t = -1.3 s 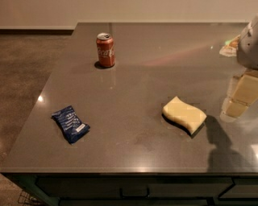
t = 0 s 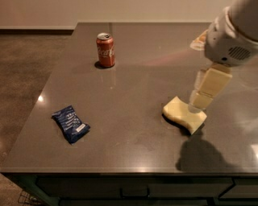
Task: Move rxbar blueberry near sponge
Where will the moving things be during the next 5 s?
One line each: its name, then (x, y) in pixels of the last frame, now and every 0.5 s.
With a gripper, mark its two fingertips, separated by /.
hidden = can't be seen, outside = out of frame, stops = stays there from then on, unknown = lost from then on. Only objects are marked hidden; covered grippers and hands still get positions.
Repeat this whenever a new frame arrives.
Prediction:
blue RXBAR packet: (71, 124) (71, 124) (71, 124) (71, 124) (71, 124) (71, 124) (71, 124) (71, 125) (70, 121) (70, 117) (75, 114)
robot gripper: (194, 110)/(192, 46) (153, 107)/(155, 46) (121, 108)/(128, 50) (104, 118)/(112, 60) (87, 128)/(96, 70) (79, 133)/(89, 77) (72, 139)/(83, 84) (68, 141)/(77, 95) (69, 137)/(74, 112) (71, 130)/(73, 120) (77, 125)/(79, 117)

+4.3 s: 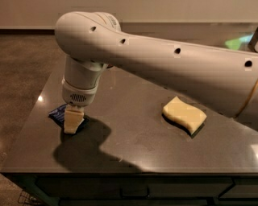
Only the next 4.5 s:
blue RXBAR packet: (69, 118) (73, 115) (81, 107) (93, 96) (112, 86) (130, 82) (142, 83) (152, 85) (161, 86) (164, 85)
robot gripper: (69, 132)/(71, 121) (75, 127)/(77, 118) (85, 115)/(86, 108) (97, 101)/(99, 97) (115, 89)/(117, 86) (133, 85)/(134, 82) (146, 85)/(147, 82) (157, 87)/(157, 84) (167, 89)/(167, 85) (171, 88)/(170, 85)

